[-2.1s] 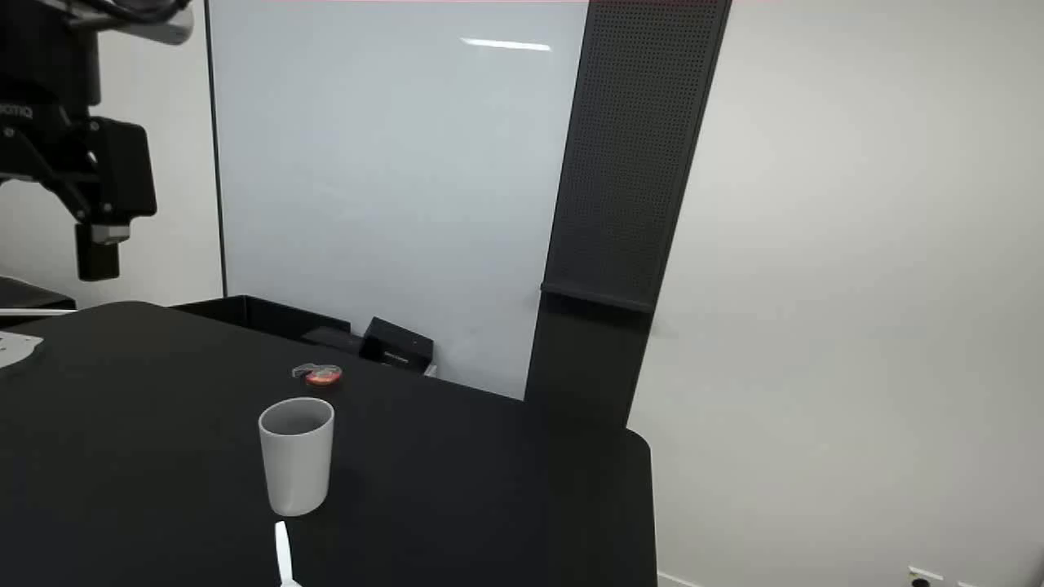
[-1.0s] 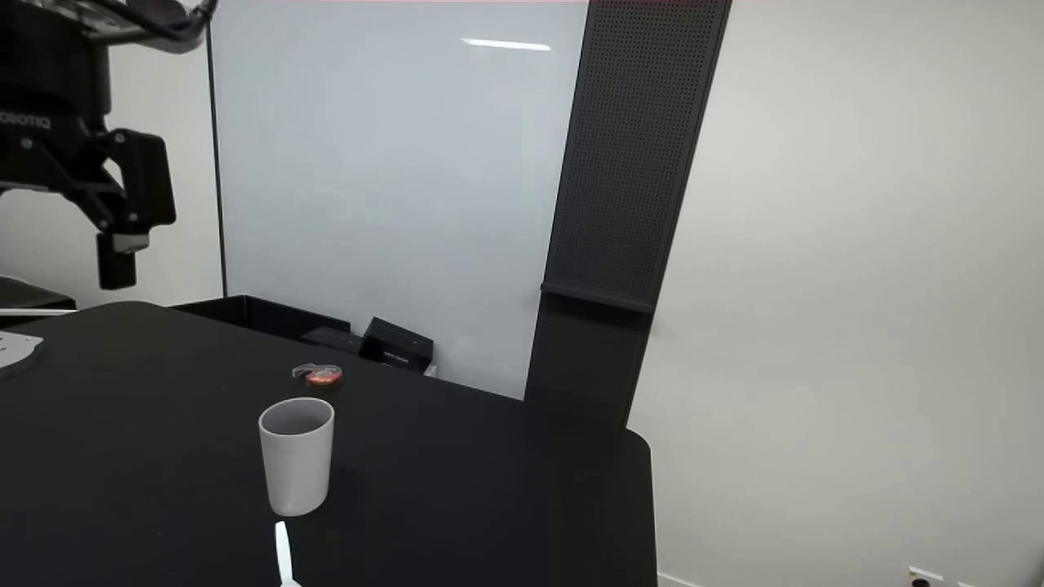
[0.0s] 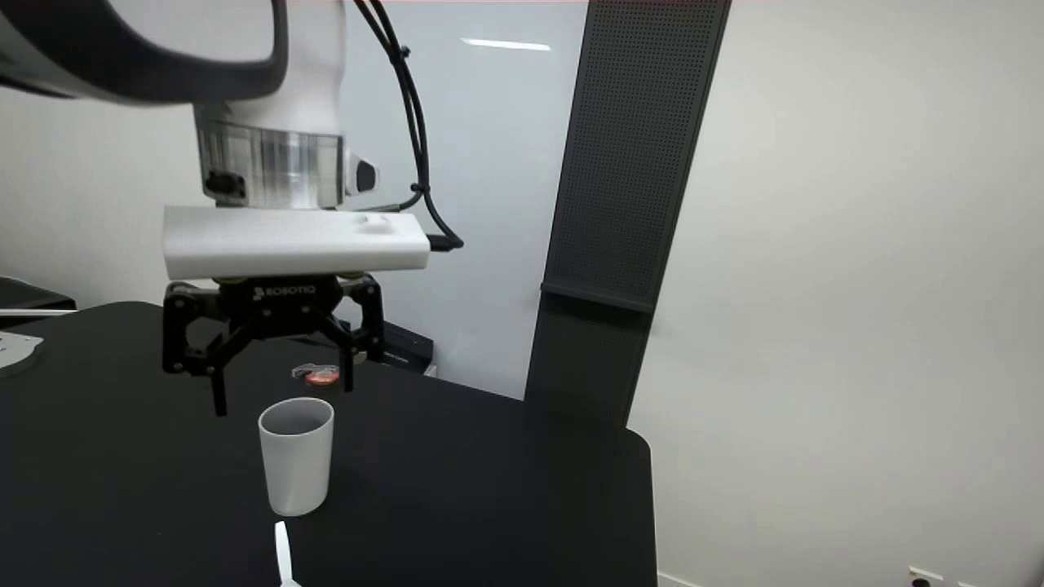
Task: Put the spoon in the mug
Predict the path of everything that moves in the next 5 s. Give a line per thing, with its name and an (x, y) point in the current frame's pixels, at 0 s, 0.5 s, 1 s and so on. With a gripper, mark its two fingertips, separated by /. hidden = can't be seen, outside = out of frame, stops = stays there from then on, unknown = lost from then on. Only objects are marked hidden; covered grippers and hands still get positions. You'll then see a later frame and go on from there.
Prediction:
gripper: (342, 384)/(229, 405) (346, 438)/(247, 459) (361, 458)/(273, 476) (354, 468)/(266, 485) (351, 470)/(263, 487) (347, 473)/(258, 492) (339, 483)/(250, 502) (323, 510)/(232, 532) (316, 549)/(220, 572) (331, 549)/(241, 582) (329, 558)/outside

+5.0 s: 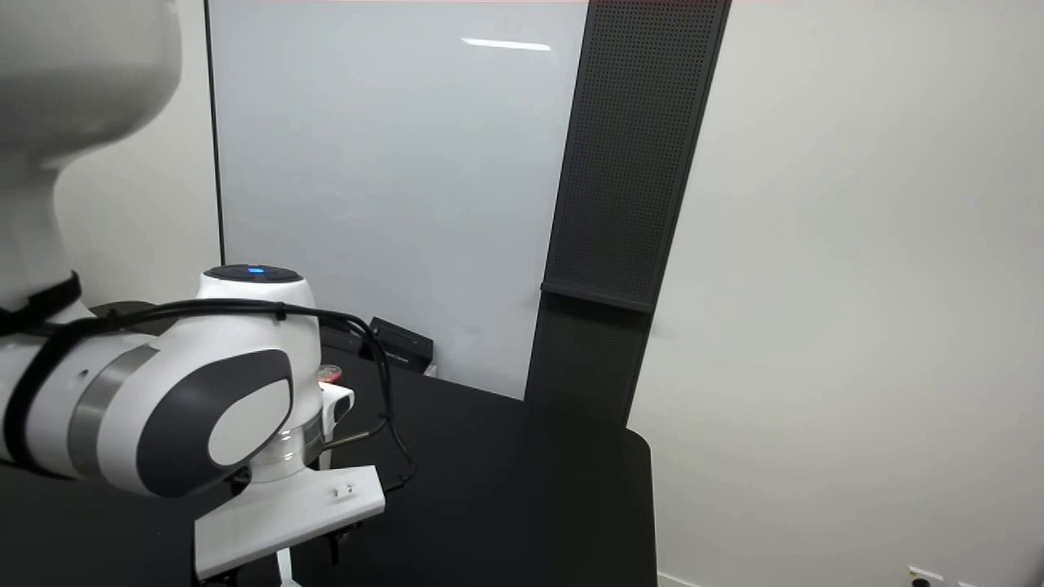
white plastic spoon: (287, 567) (287, 567) (295, 570) (308, 576) (322, 560) (329, 520) (297, 446) (268, 381) (278, 376) (288, 371) (287, 380)
gripper: (329, 558)/outside (325, 564)/outside (316, 571)/outside (313, 577)/(294, 585) (342, 570)/(323, 576) (339, 526)/(319, 526) (305, 456)/(288, 448) (273, 396)/(258, 384) (286, 384)/(275, 371) (290, 388)/(282, 375) (286, 397)/(279, 384)

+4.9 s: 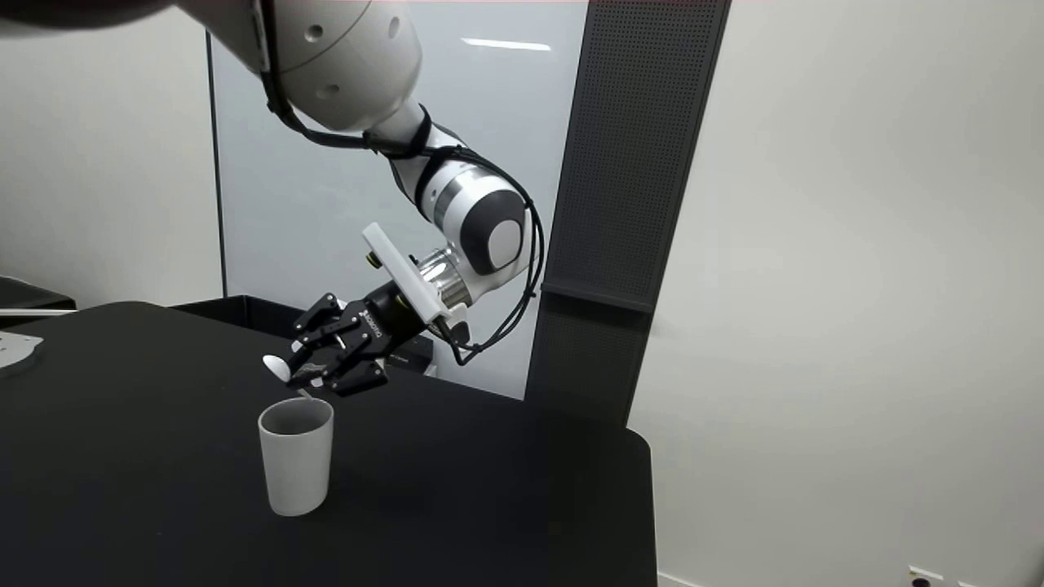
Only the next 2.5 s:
white plastic spoon: (287, 375) (285, 395) (285, 432) (285, 444) (285, 457) (285, 468)
gripper: (286, 394)/(279, 381) (284, 411)/(277, 398) (287, 441)/(280, 424) (310, 427)/(284, 384) (351, 392)/(301, 352) (397, 372)/(334, 355)

